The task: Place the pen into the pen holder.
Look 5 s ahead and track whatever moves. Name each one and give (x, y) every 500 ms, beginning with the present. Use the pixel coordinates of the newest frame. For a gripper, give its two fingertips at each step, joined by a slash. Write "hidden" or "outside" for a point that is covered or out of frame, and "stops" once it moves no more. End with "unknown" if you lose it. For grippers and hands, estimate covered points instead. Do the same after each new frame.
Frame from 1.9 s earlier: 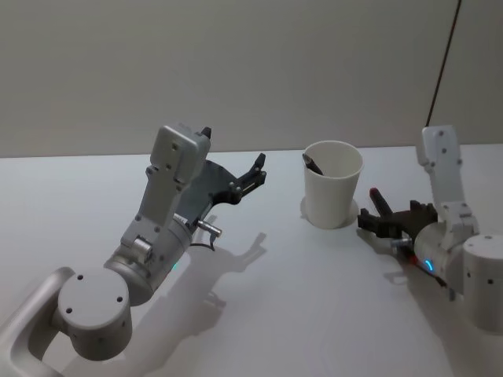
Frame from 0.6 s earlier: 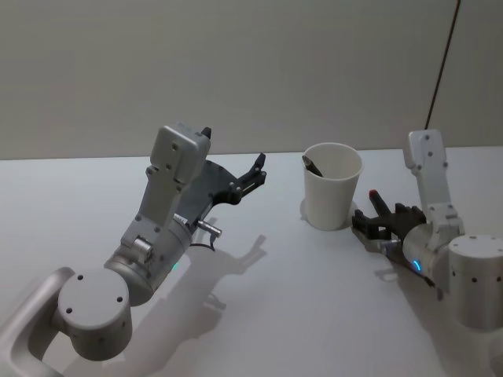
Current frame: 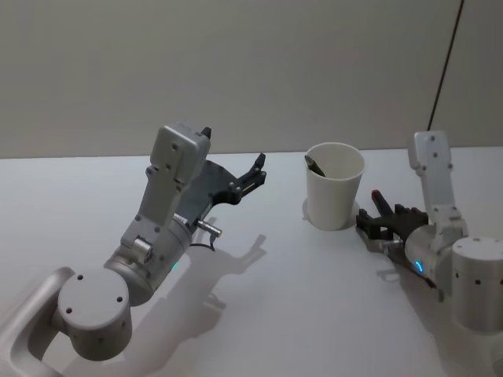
black marker pen with red ends: (394, 226) (394, 226) (394, 226) (394, 226) (394, 226) (393, 212) (392, 180) (393, 139) (384, 112) (368, 97) (354, 87)
robot's right gripper: (363, 213)/(395, 208) (368, 212)/(396, 208) (371, 211)/(395, 208) (377, 211)/(393, 209) (382, 211)/(391, 210) (381, 199)/(390, 198) (380, 163)/(390, 161) (381, 120)/(391, 117) (377, 79)/(388, 75) (352, 71)/(363, 64) (338, 74)/(349, 68)

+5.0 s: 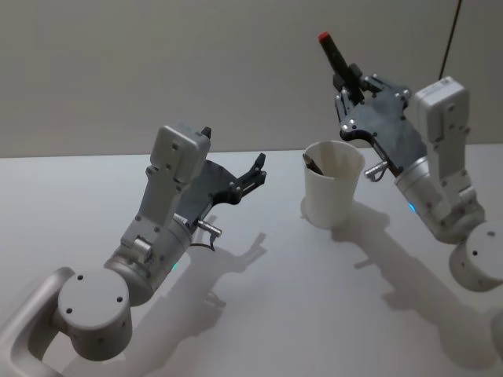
black marker pen with red ends: (354, 87) (341, 92) (334, 100) (328, 102) (324, 109) (326, 131) (329, 154) (331, 167) stops
robot's right gripper: (338, 74)/(349, 68) (326, 78)/(336, 72) (320, 86)/(329, 80) (313, 90)/(323, 84) (311, 91)/(320, 85) (307, 95)/(327, 83) (297, 102)/(339, 77) (313, 102)/(362, 78) (351, 106)/(404, 89) (364, 118)/(416, 102) (380, 147)/(433, 131)

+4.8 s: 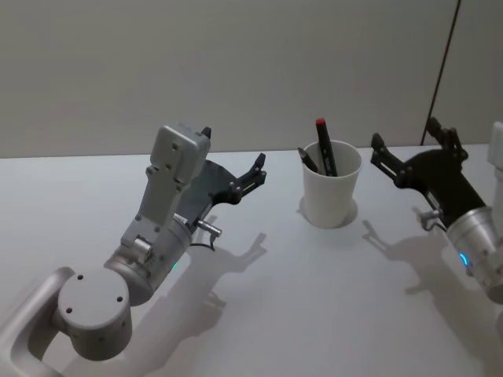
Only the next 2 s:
robot's right gripper: (375, 136)/(428, 120) (385, 166)/(439, 149) (387, 174)/(440, 158) stops

